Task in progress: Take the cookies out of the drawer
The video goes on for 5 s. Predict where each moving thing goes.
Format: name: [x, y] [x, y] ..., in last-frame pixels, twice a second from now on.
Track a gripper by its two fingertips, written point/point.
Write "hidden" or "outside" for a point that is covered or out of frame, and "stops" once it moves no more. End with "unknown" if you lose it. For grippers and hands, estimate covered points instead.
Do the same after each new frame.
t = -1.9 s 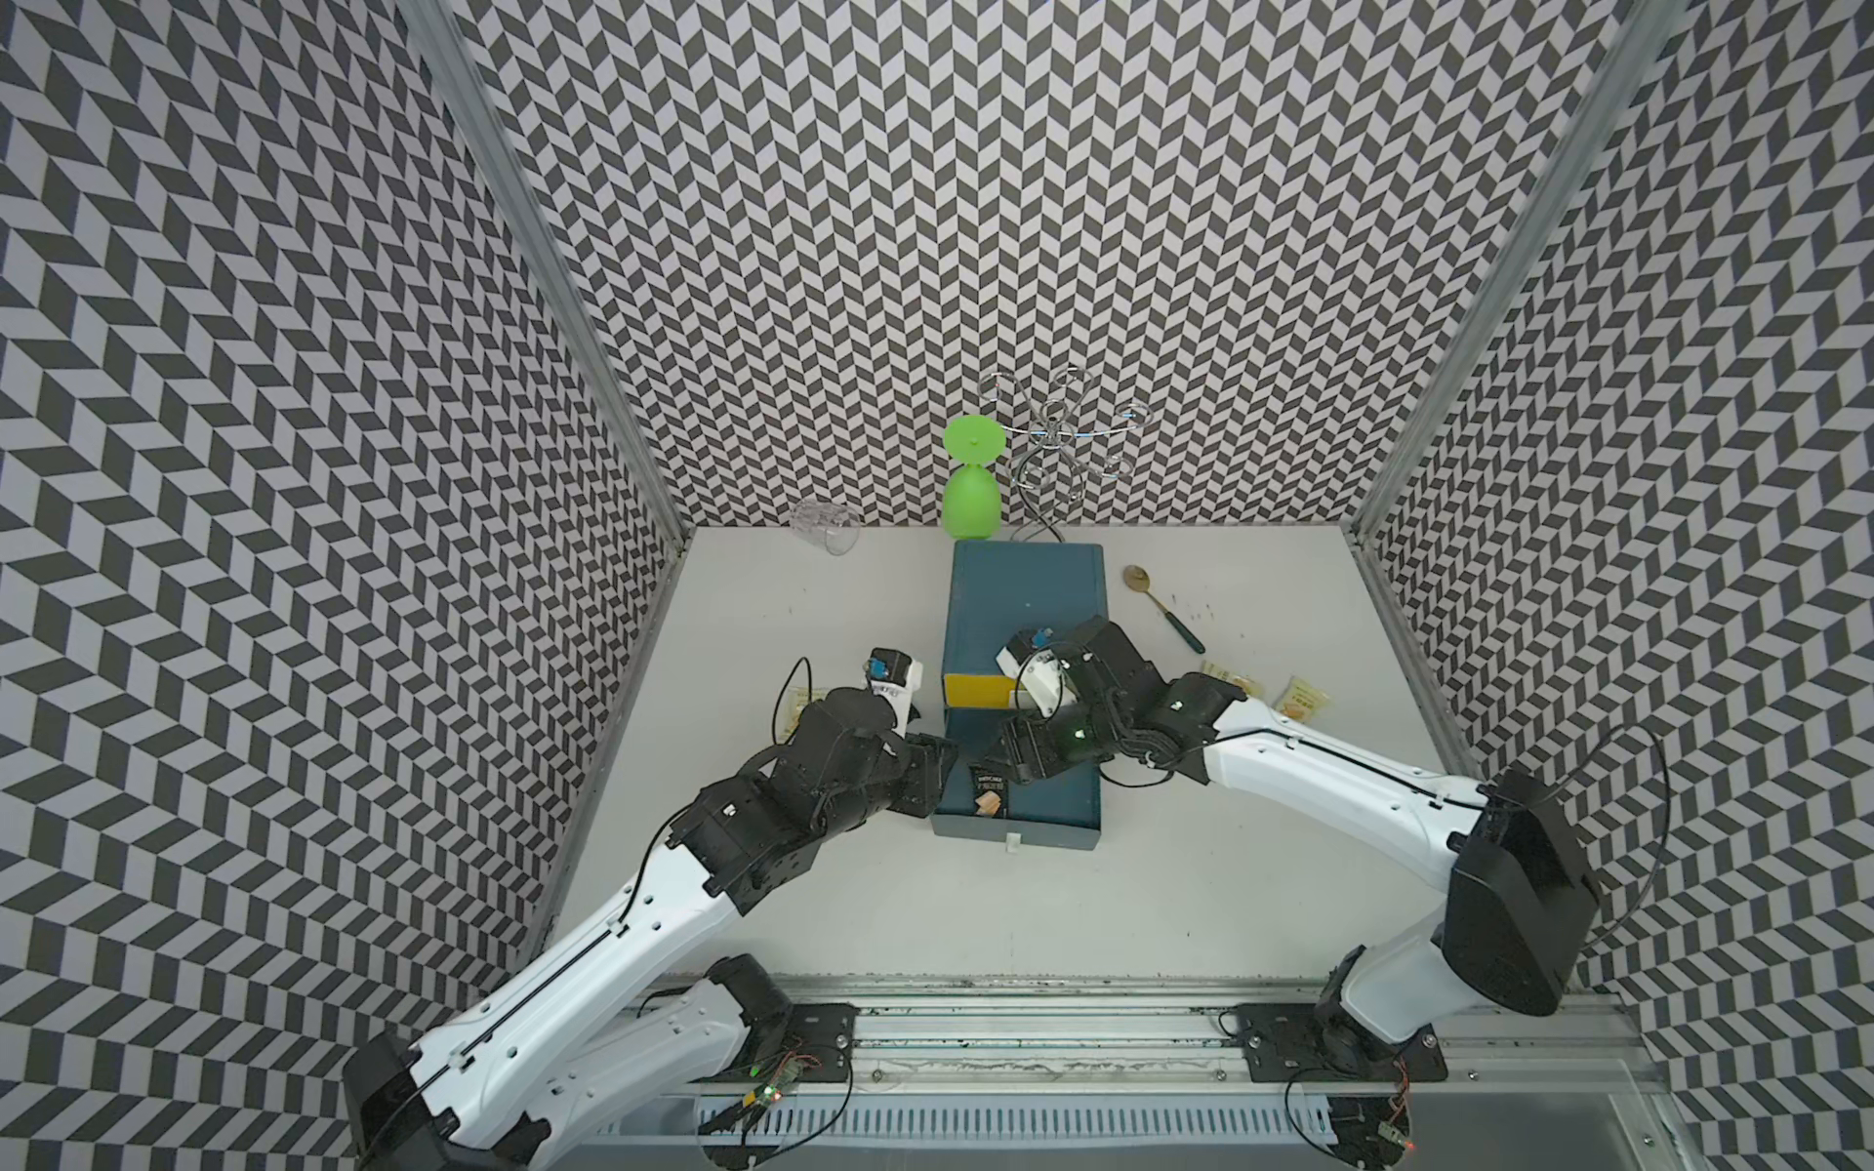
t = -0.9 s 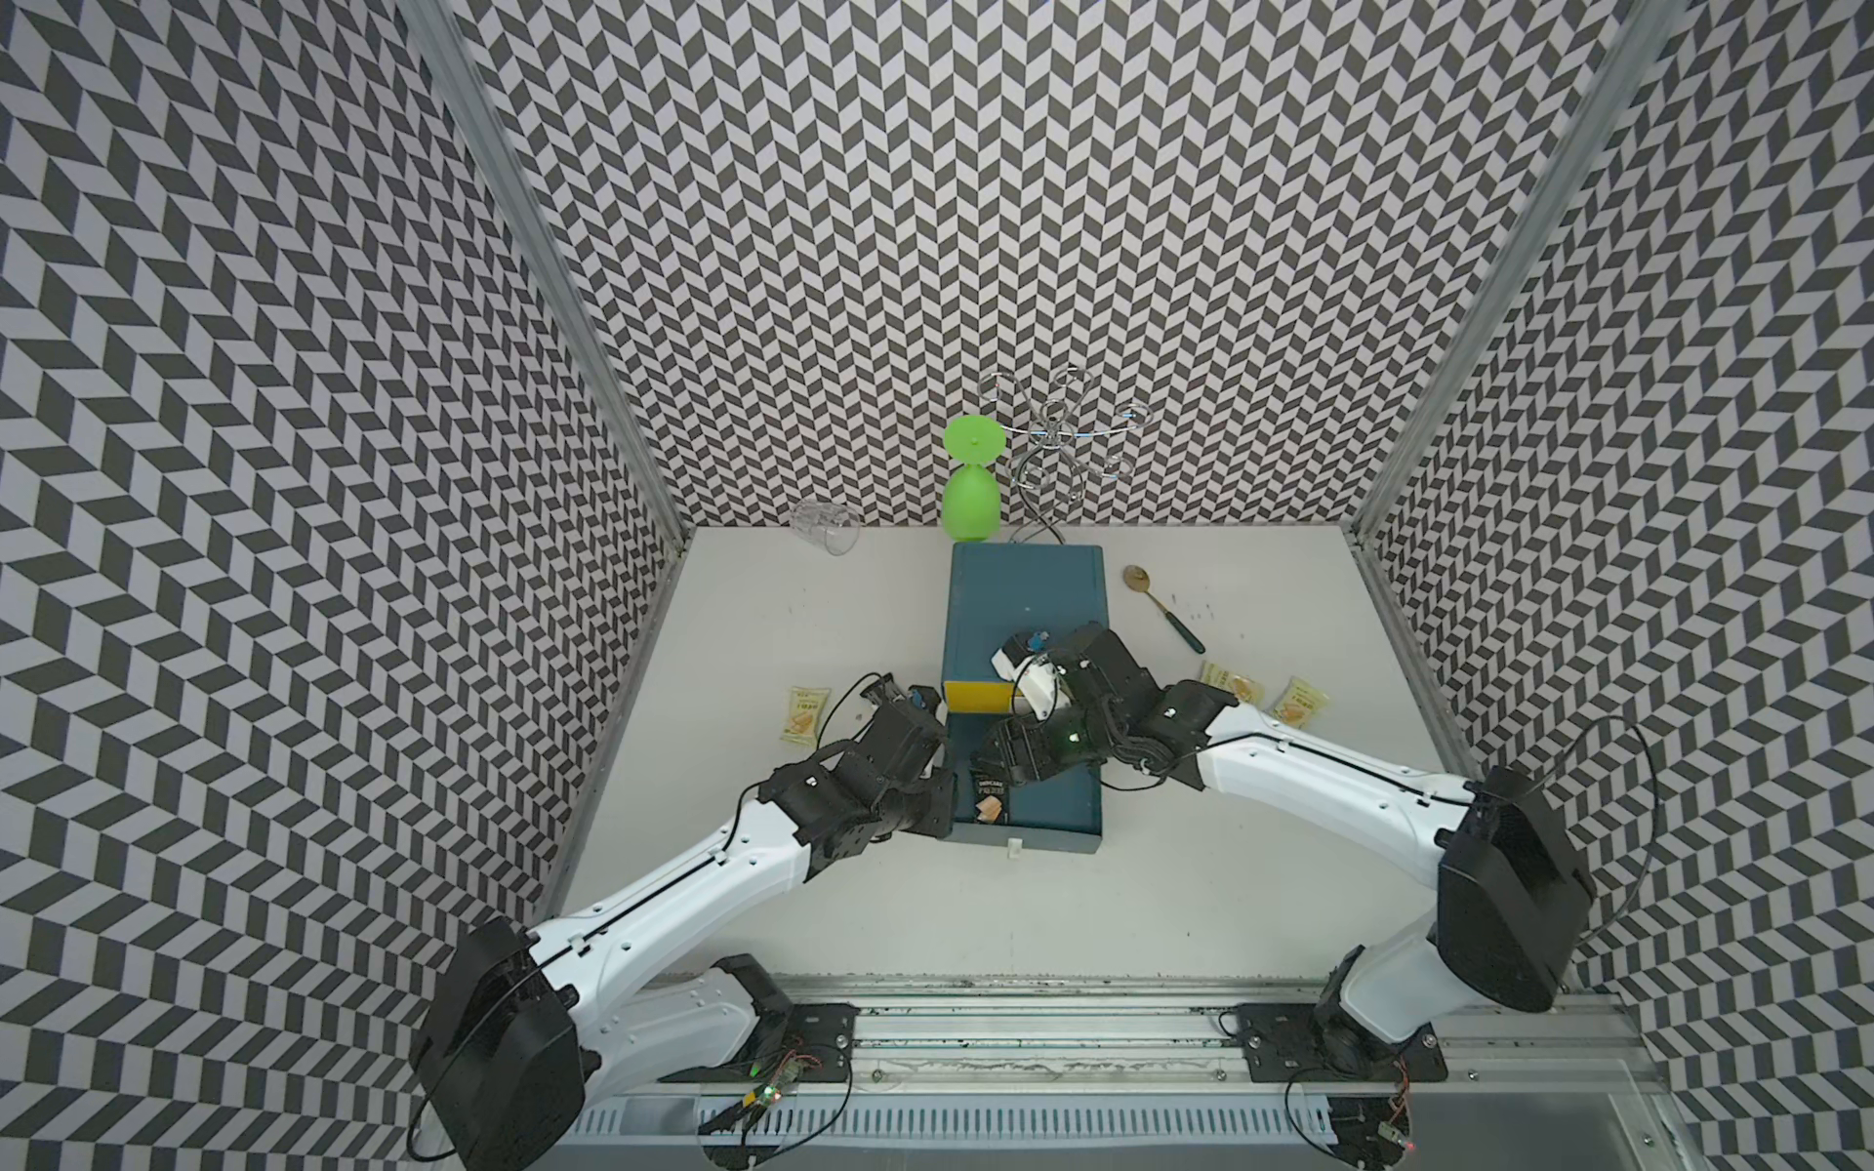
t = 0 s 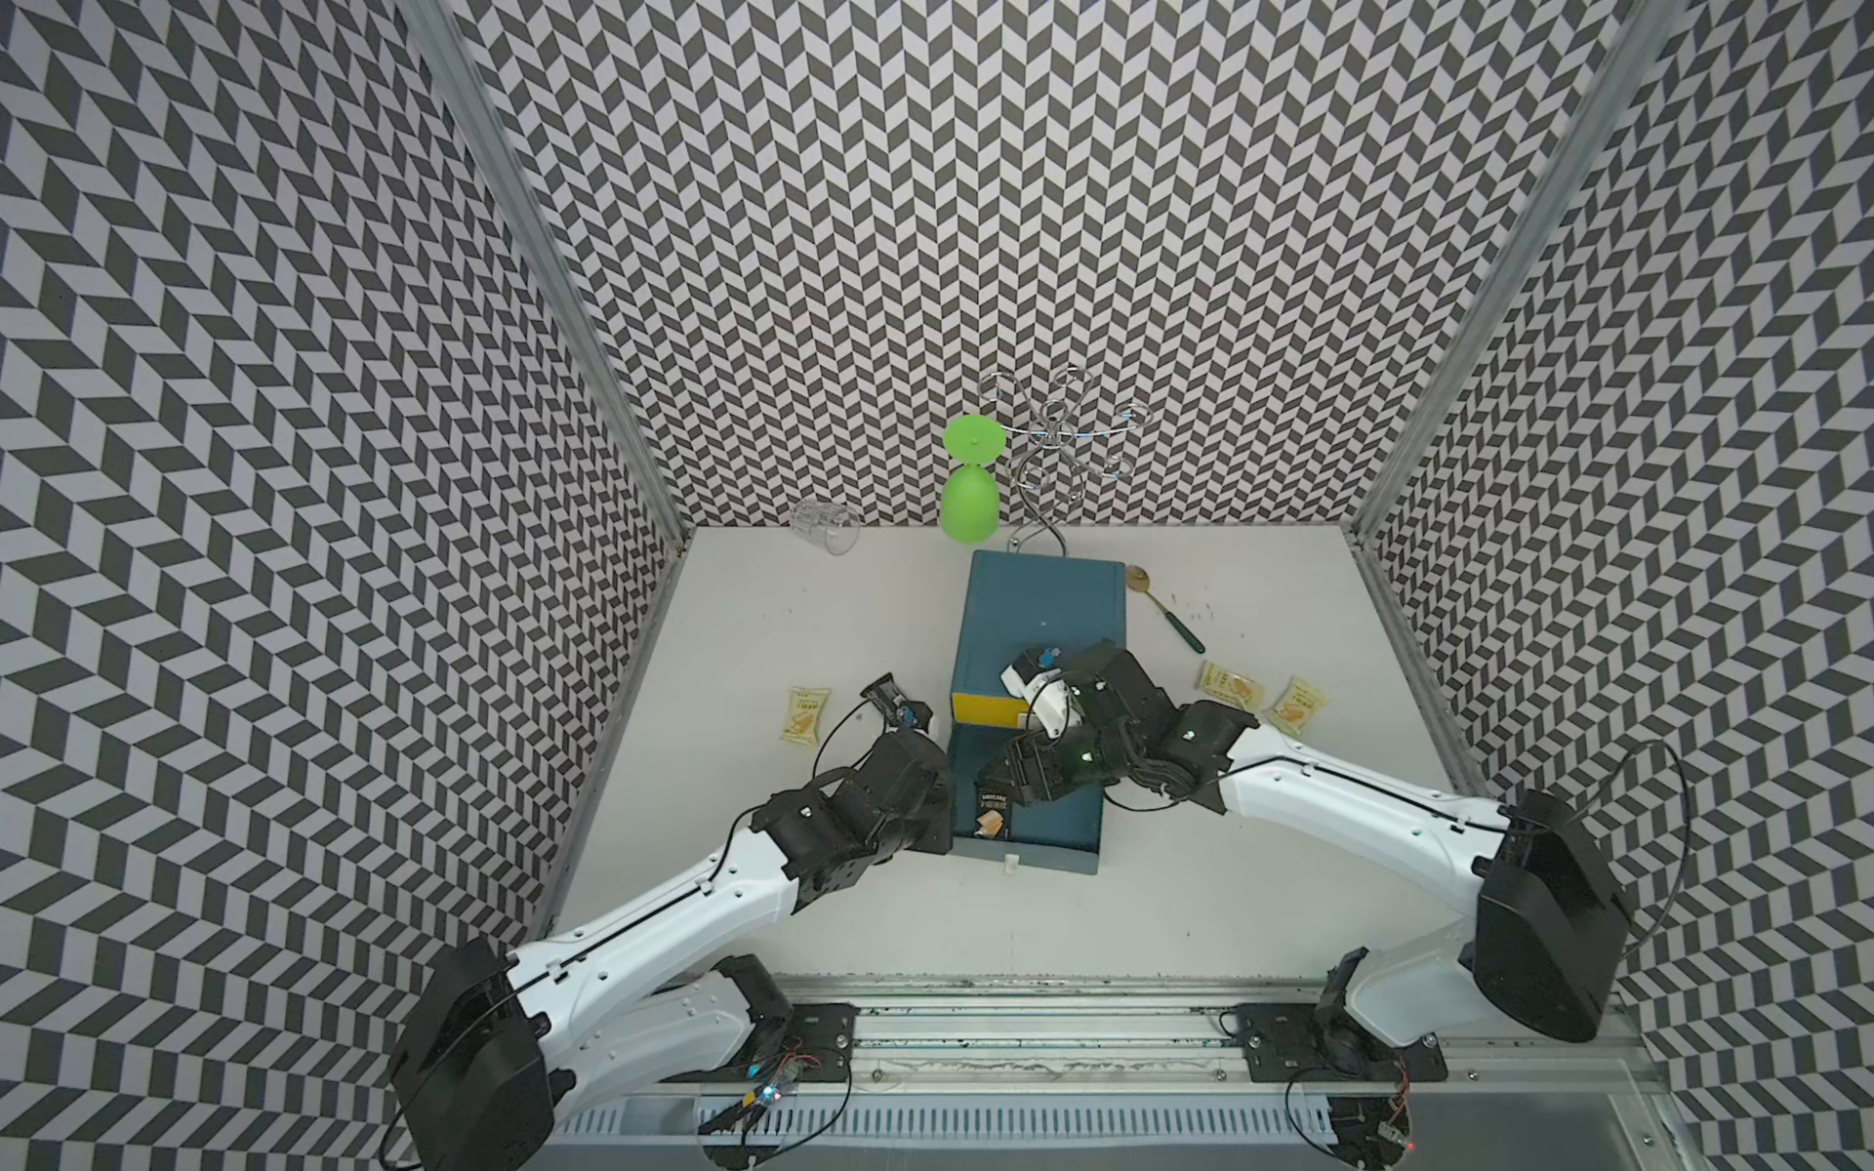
robot's right gripper: [980, 779]/[1015, 766] [990, 785]/[1024, 771] [1007, 825]/[1037, 818] [989, 838]/[1019, 832] [983, 829]/[1017, 822] [991, 811]/[1026, 809] [990, 817]/[1028, 815] [977, 819]/[1008, 817] [983, 823]/[987, 823] [996, 827]/[997, 827] [1013, 806]/[1017, 807]

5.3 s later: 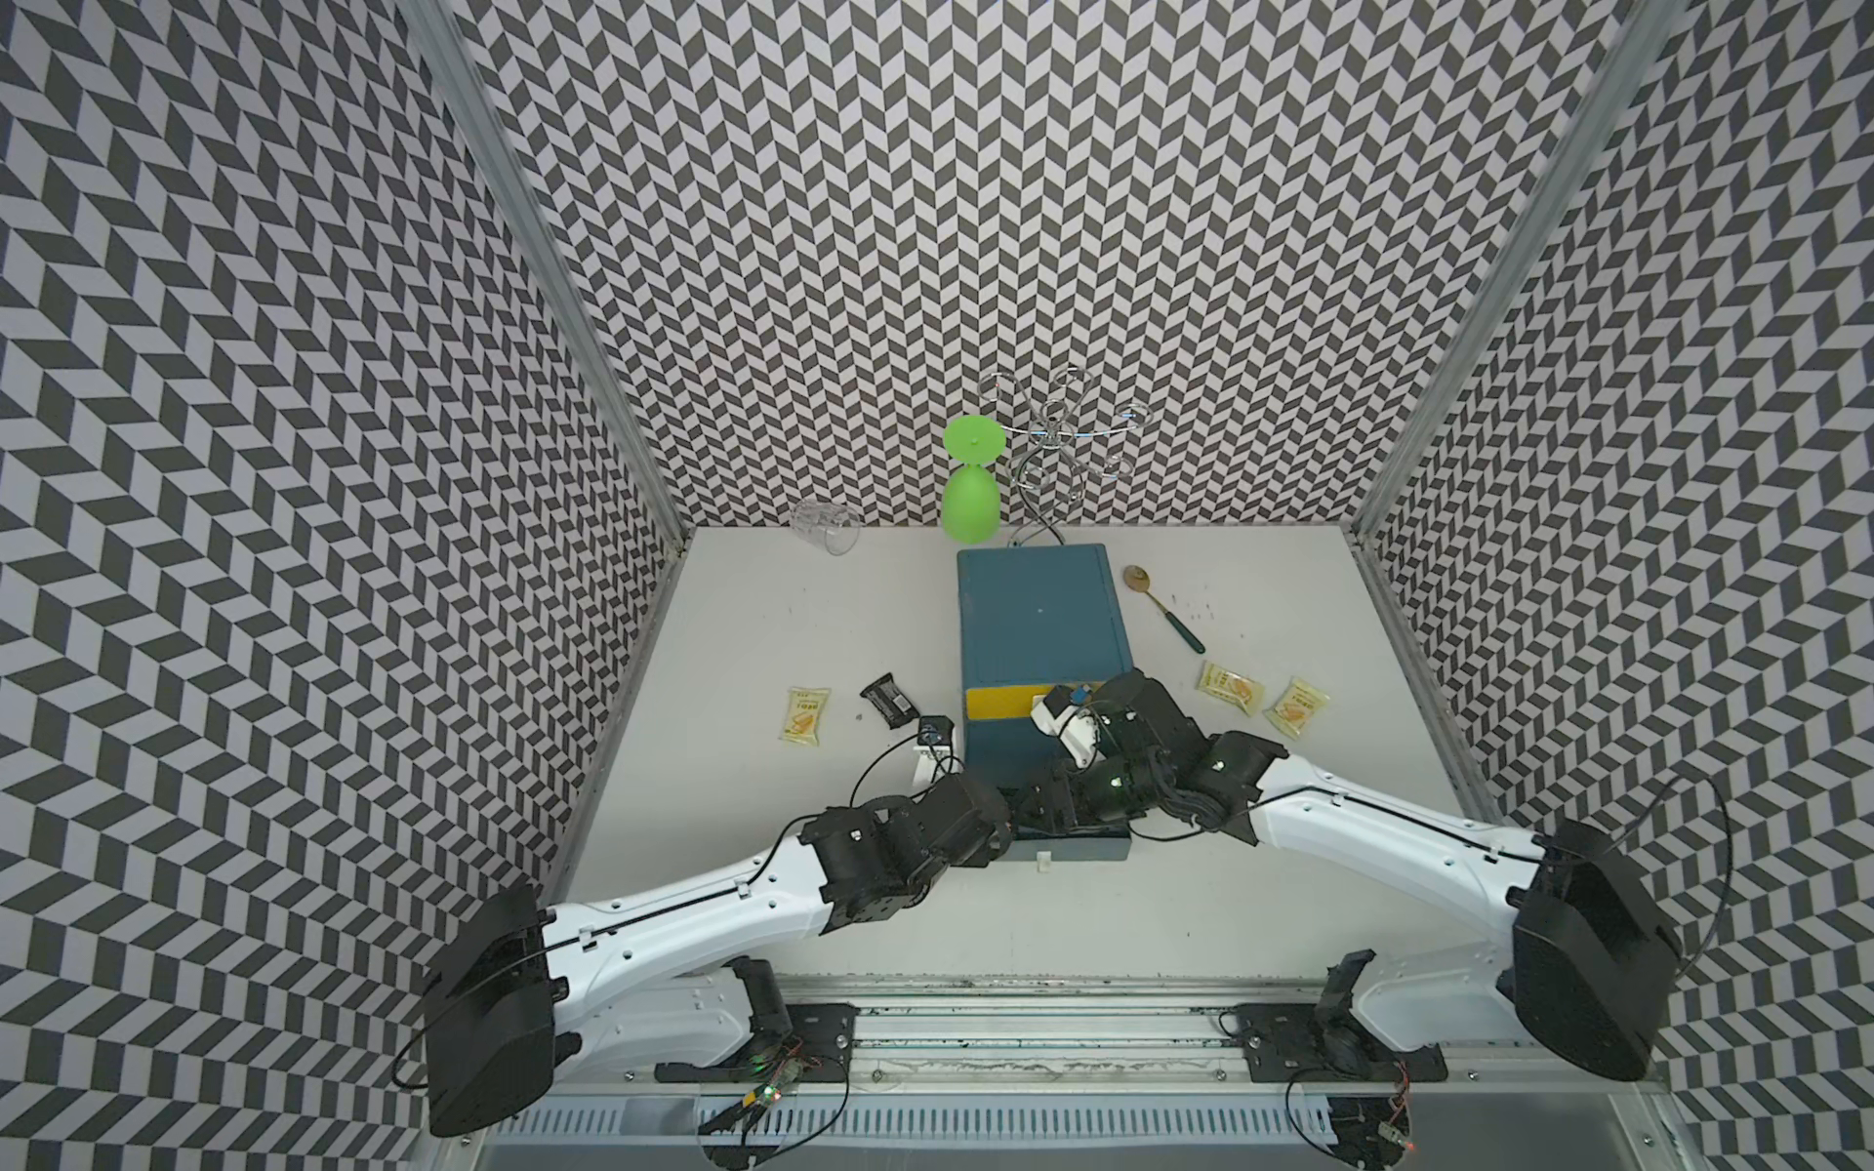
black cookie packet: hidden hidden hidden hidden hidden [1028, 752] [1119, 686] [1236, 625] [1242, 641] stops
robot's left gripper: [965, 804]/[967, 804] [967, 804]/[969, 804] [966, 804]/[968, 804] [969, 804]/[971, 804] [988, 799]/[990, 799] [980, 803]/[983, 803] [975, 796]/[977, 796] [973, 790]/[975, 790] [975, 786]/[979, 786] [974, 780]/[982, 781] [961, 761]/[993, 761]
robot's right gripper: [1005, 813]/[1029, 814] [993, 833]/[1021, 833] [984, 830]/[999, 832] [996, 829]/[1001, 829] [1021, 823]/[1024, 823] [1028, 764]/[1030, 764] [1110, 719]/[1112, 719] [1235, 640]/[1237, 643] [1245, 646]/[1247, 648] [1253, 608]/[1267, 633] [1146, 575]/[1162, 586]

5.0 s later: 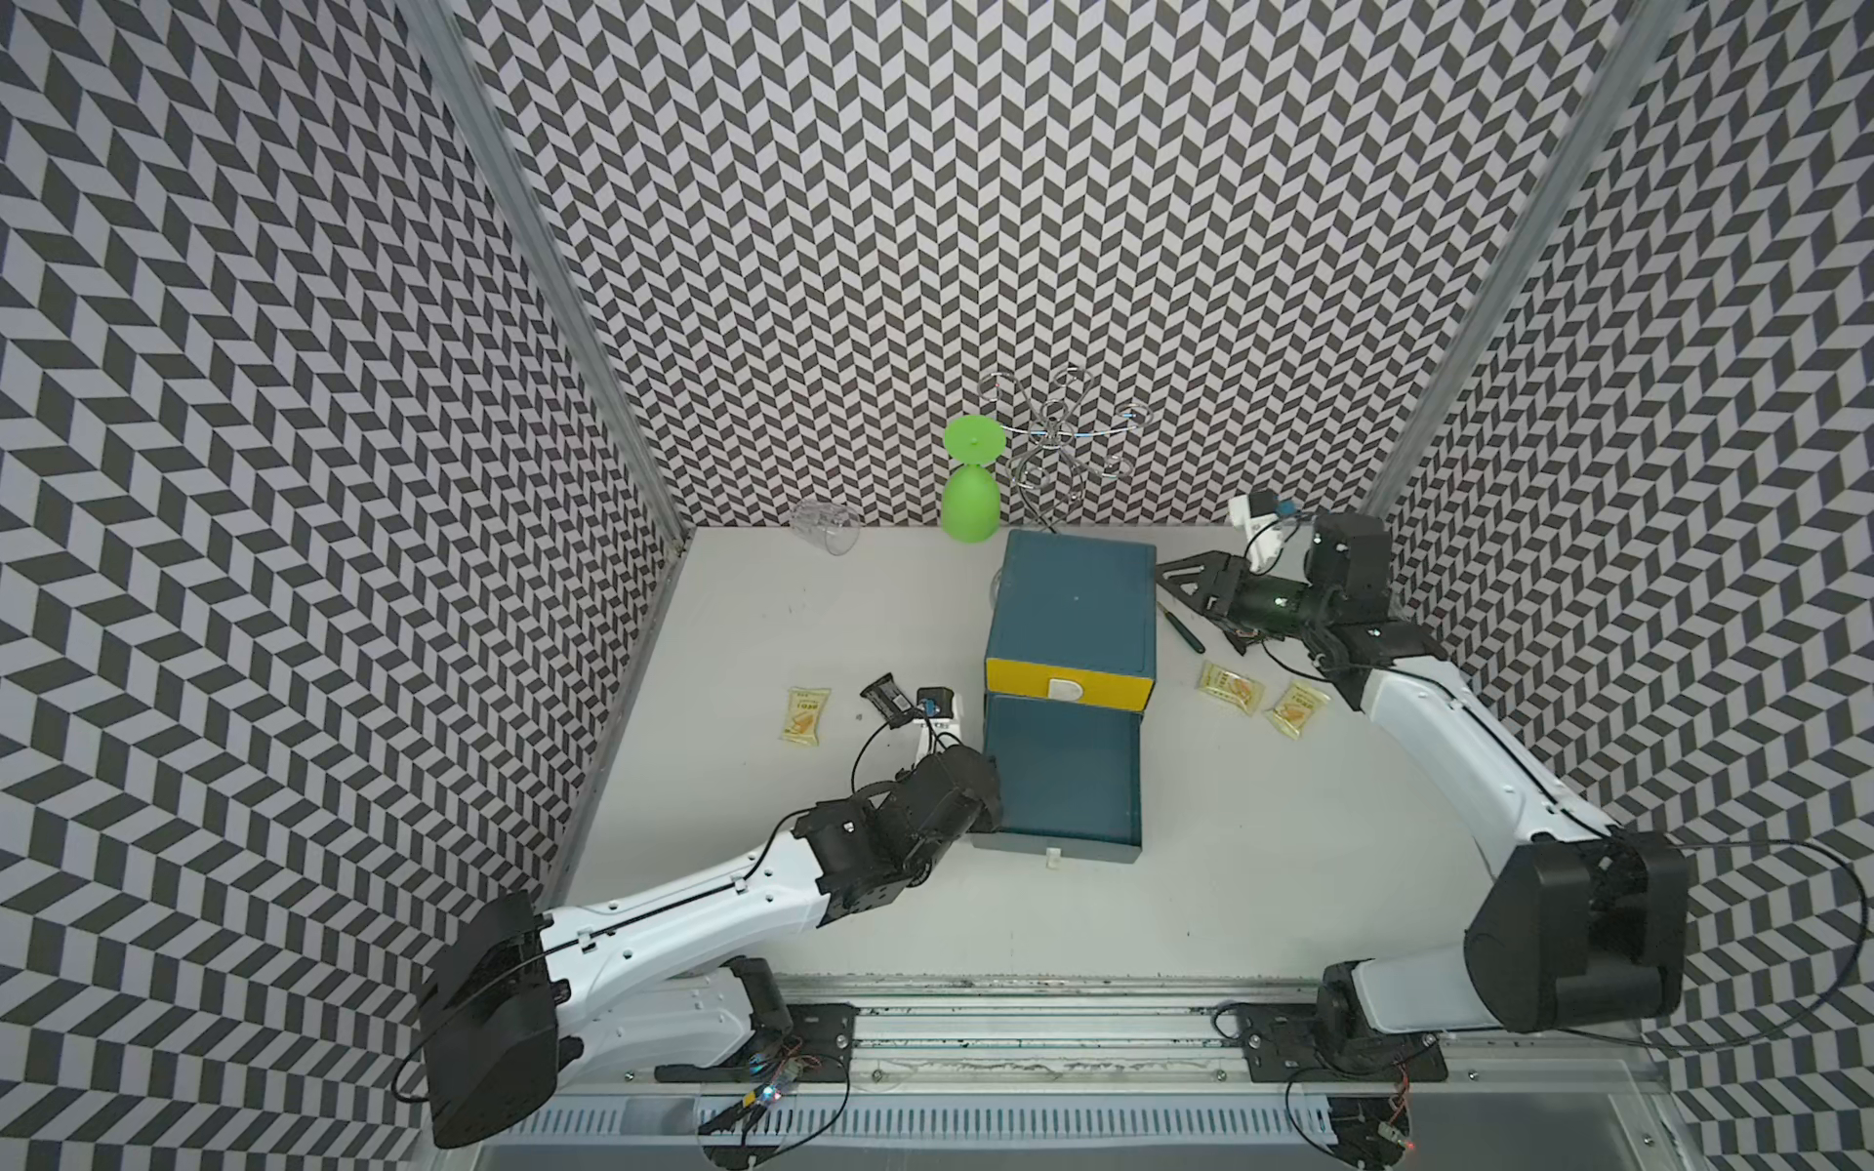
teal middle drawer: [1060, 779] [1060, 779] [1060, 779] [1061, 770] [1064, 746] [1069, 700] [1072, 683] stops
robot's left gripper: [963, 762]/[993, 762] [939, 744]/[972, 743] [1038, 976]/[1039, 976] [1029, 879]/[1030, 879] [1040, 804]/[1041, 803] [1055, 747]/[1055, 747] [1051, 717]/[1055, 716] [1025, 762]/[1046, 751] [1052, 817]/[1065, 798] [1064, 773]/[1073, 753] [1062, 756]/[1070, 740]
robot's right gripper: [1156, 570]/[1172, 581] [1097, 608]/[1108, 611] [1099, 597]/[1105, 597] [1099, 596]/[1105, 596] stops

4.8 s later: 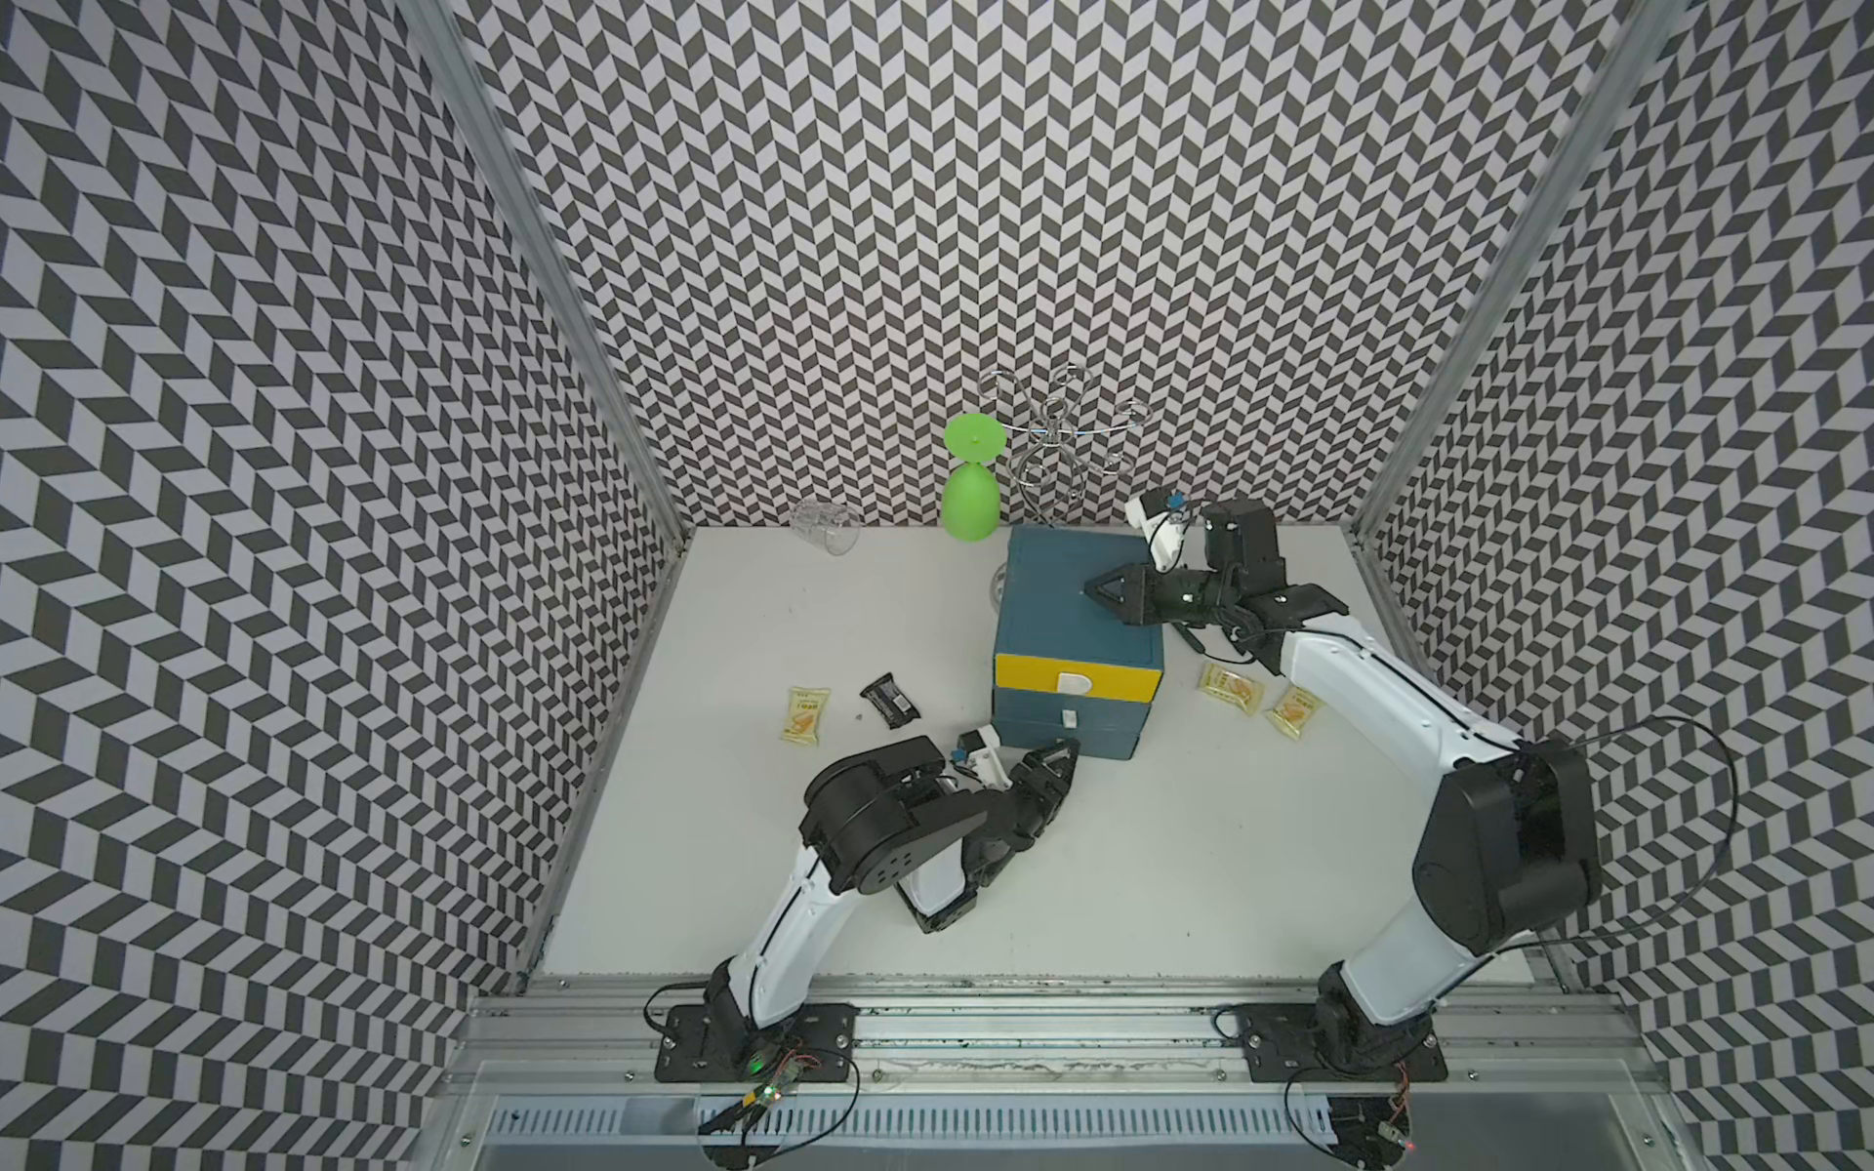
teal bottom drawer: [1072, 700] [1069, 711] [1067, 722] [1063, 749] [1060, 785] [1060, 790] stops
green cookie packet: hidden hidden hidden [1017, 756] [1013, 793] [1013, 802] [1010, 811] [1011, 810] [1012, 809] [1013, 808] hidden
green cookie packet: hidden hidden hidden [1061, 762] [1057, 799] [1057, 808] [1057, 817] [1057, 817] [1057, 817] [1057, 817] hidden
green cookie packet: hidden hidden hidden [1103, 769] [1101, 811] [1104, 820] stops
robot's left gripper: [1069, 761]/[1077, 744] [1064, 748]/[1071, 736] [1067, 745]/[1068, 744] [1057, 808]/[1057, 807] [1058, 849]/[1058, 848] [1061, 860]/[1061, 860] [1057, 870]/[1058, 869] [1039, 881]/[1053, 864] [1037, 900]/[1069, 879] [1019, 811]/[1067, 810] [1067, 781]/[1120, 807]
robot's right gripper: [1088, 587]/[1093, 587] [1089, 586]/[1093, 586] [1090, 585]/[1094, 585] [1088, 587]/[1093, 586] [1089, 587]/[1093, 586] [1088, 587]/[1093, 587] [1089, 589]/[1093, 588] [1088, 589]/[1094, 589] [1082, 586]/[1099, 584] [1084, 576]/[1108, 576] [1124, 541]/[1152, 541]

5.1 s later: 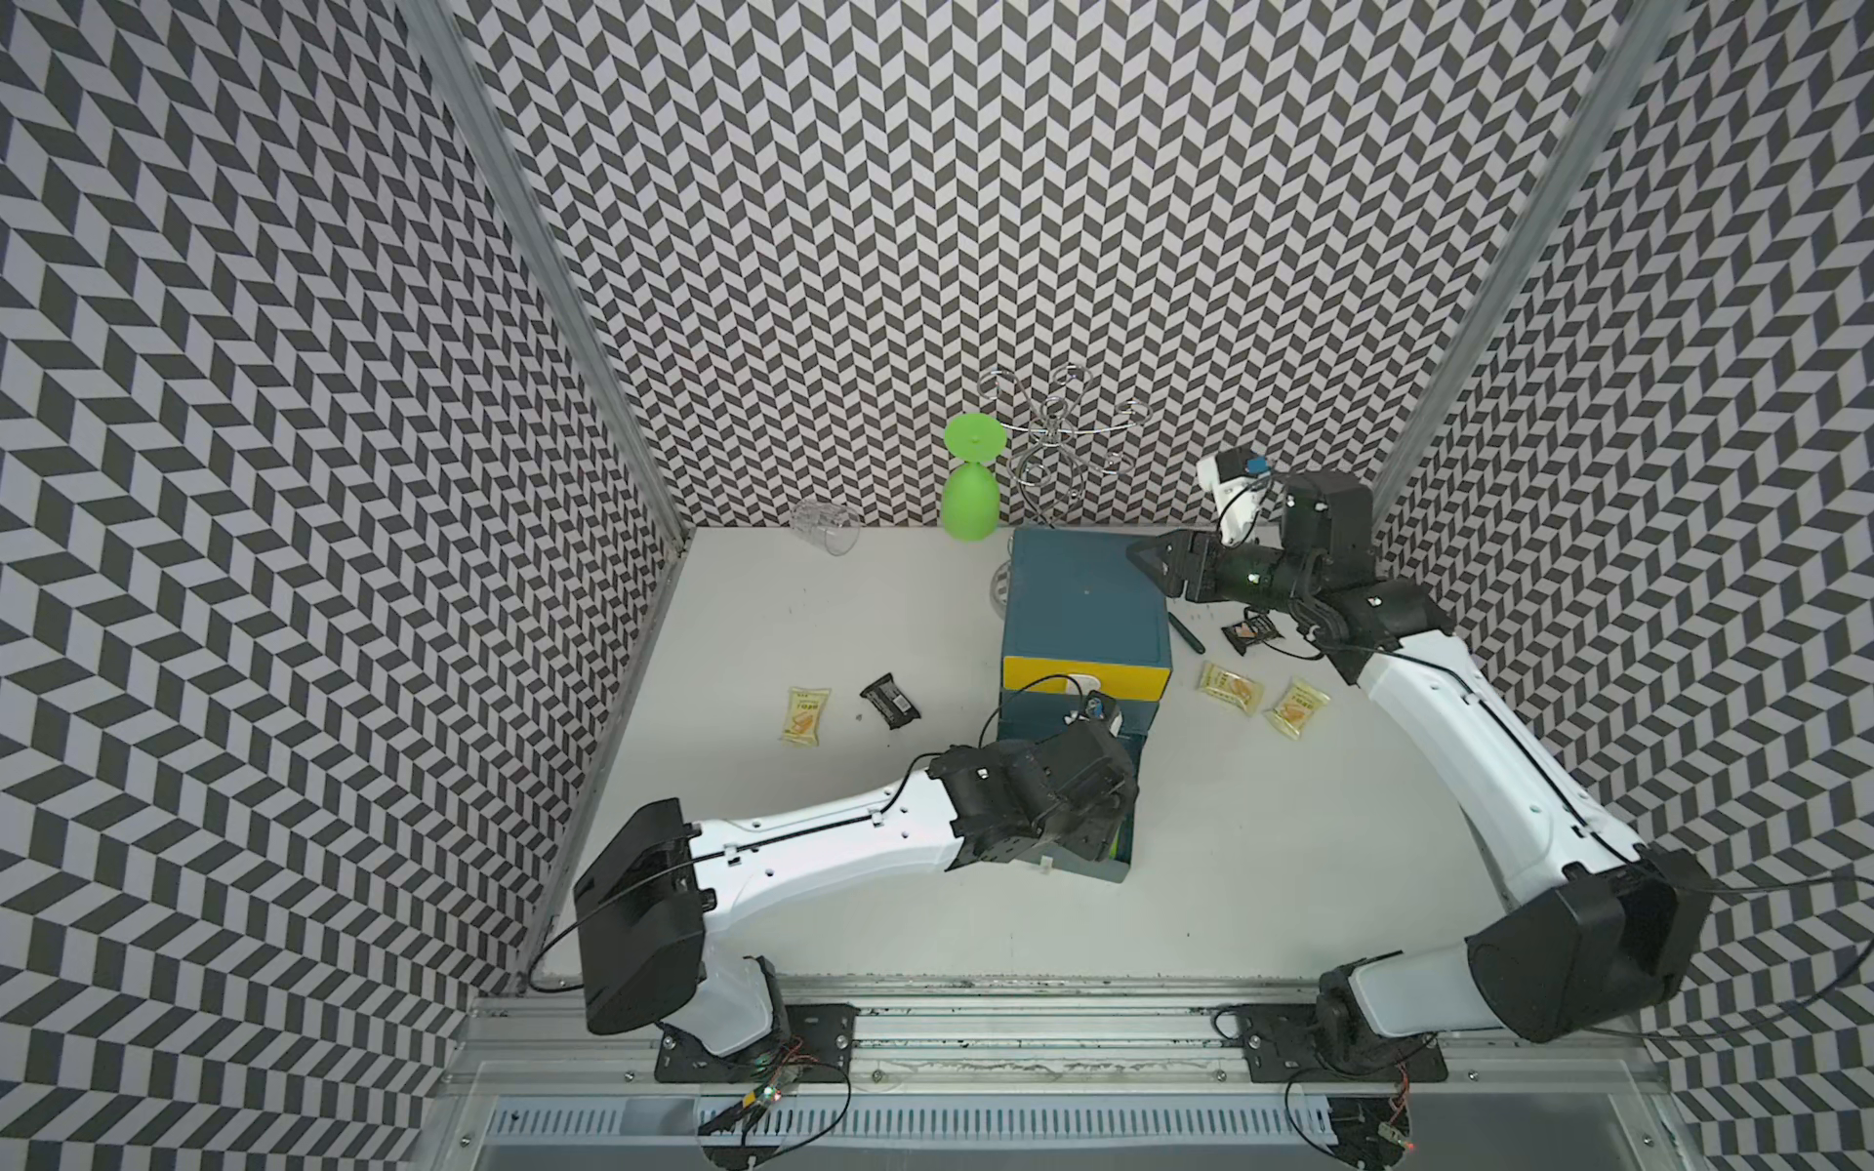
green cookie packet: hidden hidden hidden hidden hidden hidden [1060, 823] hidden [1040, 744] [925, 760] [863, 769]
robot's left gripper: [1066, 785]/[1116, 812] [1072, 802]/[1116, 825] [1061, 815]/[1105, 835] [1037, 817]/[1082, 834] [1039, 829]/[1083, 845] [1048, 823]/[1076, 834] [1060, 803]/[1088, 813] [1056, 793]/[1085, 805] [1035, 777]/[1067, 788] [886, 738]/[917, 738] [837, 762]/[864, 757]
robot's right gripper: [1130, 549]/[1158, 550] [1136, 598]/[1164, 599] [1134, 603]/[1161, 604] [1133, 603]/[1160, 604] [1133, 604]/[1160, 605] [1132, 609]/[1159, 609] [1131, 612]/[1158, 612] [1131, 610]/[1158, 611] [1133, 600]/[1160, 600] [1113, 647]/[1140, 640] [1116, 723]/[1144, 714]

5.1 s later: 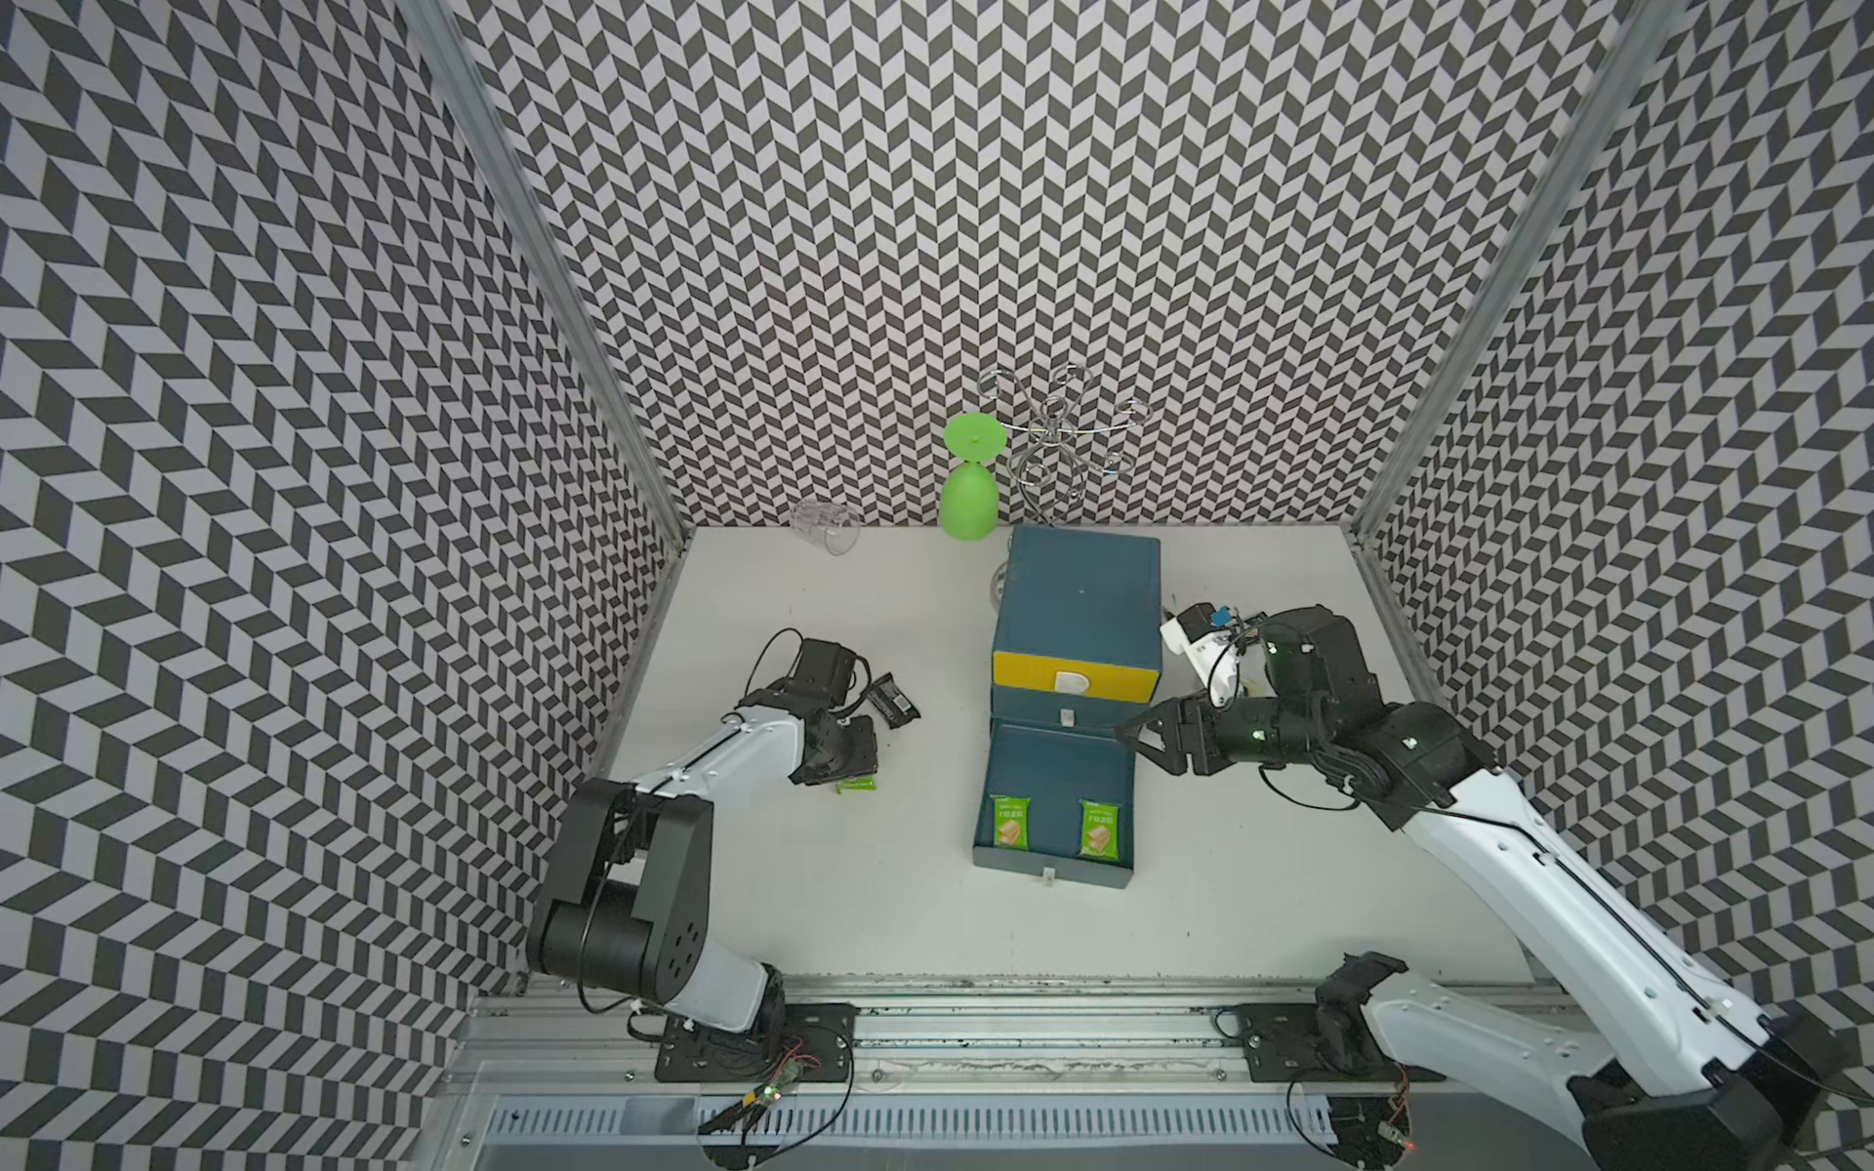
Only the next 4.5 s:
robot's left gripper: [839, 765]/[870, 759] [856, 729]/[916, 722] [943, 774]/[996, 785] [957, 798]/[1001, 811] [978, 806]/[1010, 815] [989, 801]/[1016, 808] [996, 803]/[1016, 807] [1000, 791]/[1015, 794] stops
robot's right gripper: [1116, 734]/[1145, 724] [1097, 829]/[1129, 810] [1052, 859]/[1094, 847] [1050, 847]/[1096, 839] [1064, 846]/[1111, 838] [1077, 840]/[1126, 831] [1086, 844]/[1128, 834] [1092, 830]/[1116, 824] [1092, 823]/[1094, 823] [1077, 816]/[1118, 805]

